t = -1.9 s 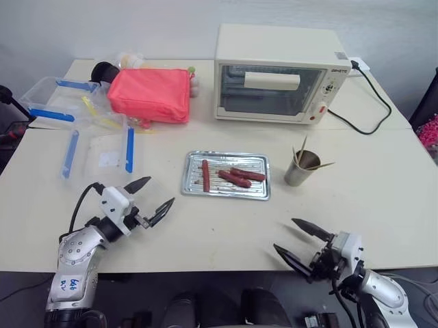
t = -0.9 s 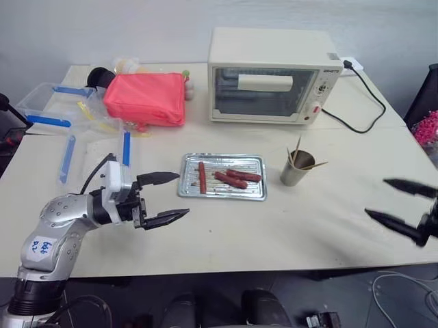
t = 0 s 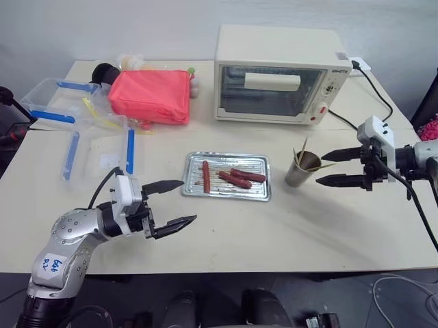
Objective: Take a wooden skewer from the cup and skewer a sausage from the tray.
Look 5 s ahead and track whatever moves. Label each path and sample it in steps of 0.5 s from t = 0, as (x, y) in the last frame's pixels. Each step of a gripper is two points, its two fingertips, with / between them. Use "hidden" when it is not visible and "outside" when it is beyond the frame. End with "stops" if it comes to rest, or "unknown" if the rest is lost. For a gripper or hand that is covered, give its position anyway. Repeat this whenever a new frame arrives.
wooden skewer: (313, 169) (309, 168) (319, 139) (270, 152) (229, 172) (227, 171) (227, 171) (227, 171) (228, 170) (229, 167) (231, 159)
metal cup: (302, 169) (296, 175) stops
left gripper: (185, 182)/(197, 216) (185, 182)/(198, 215) (185, 180)/(198, 212) (199, 165)/(215, 197) (216, 154)/(232, 185) (224, 162)/(228, 171) (224, 162)/(230, 173) (224, 161)/(232, 175) (225, 160)/(234, 176) (226, 161)/(233, 175) (224, 161)/(228, 167)
right gripper: (320, 158)/(315, 180) (318, 159)/(318, 167) (338, 125)/(339, 128) (294, 134)/(295, 138) (251, 155)/(251, 159) (248, 155)/(249, 159) (248, 152)/(249, 156) (248, 152)/(249, 156) (249, 152)/(250, 156) (250, 151)/(251, 157) (251, 151)/(253, 161)

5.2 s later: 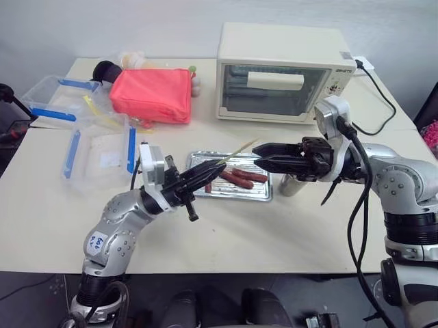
wooden skewer: (231, 156) (160, 184) (148, 188) (152, 186) (155, 185) (158, 187) (164, 198) (171, 208) (179, 209) (185, 211) (188, 212)
red sausage: (235, 180) (235, 180) (235, 180) (233, 180) (232, 180) (230, 181) (229, 185) (229, 190) (231, 195) (232, 199) (233, 200)
left gripper: (223, 161)/(227, 165) (154, 188)/(157, 191) (145, 190)/(149, 193) (149, 188)/(153, 191) (153, 187)/(156, 190) (156, 188)/(160, 191) (162, 198)/(165, 202) (168, 208)/(171, 212) (175, 209)/(177, 213) (180, 211)/(182, 216) (183, 212)/(184, 217)
right gripper: (252, 150)/(254, 162) (275, 205)/(278, 241) (266, 188)/(258, 220) (238, 176)/(232, 201) (226, 175)/(222, 194) (218, 174)/(214, 189) (216, 181)/(215, 192) (214, 187)/(216, 196) (216, 193)/(218, 202) (217, 198)/(219, 206) (218, 200)/(220, 208)

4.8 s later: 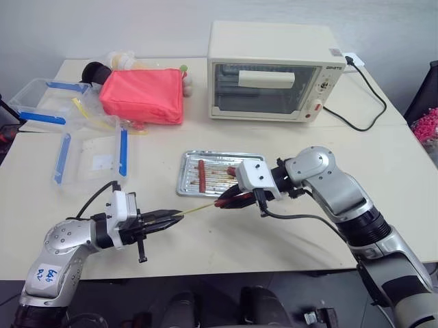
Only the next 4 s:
wooden skewer: (188, 211) (189, 213) (189, 213) (194, 212) (211, 210) (217, 208) (222, 210) (211, 205) (168, 184)
red sausage: (233, 200) (235, 199) (235, 200) (233, 202) (246, 202) (250, 201) (255, 204) (244, 196) (199, 163)
left gripper: (183, 212)/(184, 217) (182, 214)/(184, 218) (182, 214)/(184, 219) (188, 212)/(190, 217) (205, 208)/(206, 214) (210, 207)/(211, 213) (214, 210)/(216, 215) (203, 206)/(205, 210) (162, 189)/(164, 193)
right gripper: (217, 200)/(220, 208) (219, 199)/(222, 207) (220, 200)/(222, 208) (218, 202)/(221, 210) (217, 206)/(220, 216) (220, 206)/(222, 215) (214, 203)/(222, 221) (226, 190)/(235, 217) (253, 156)/(255, 188)

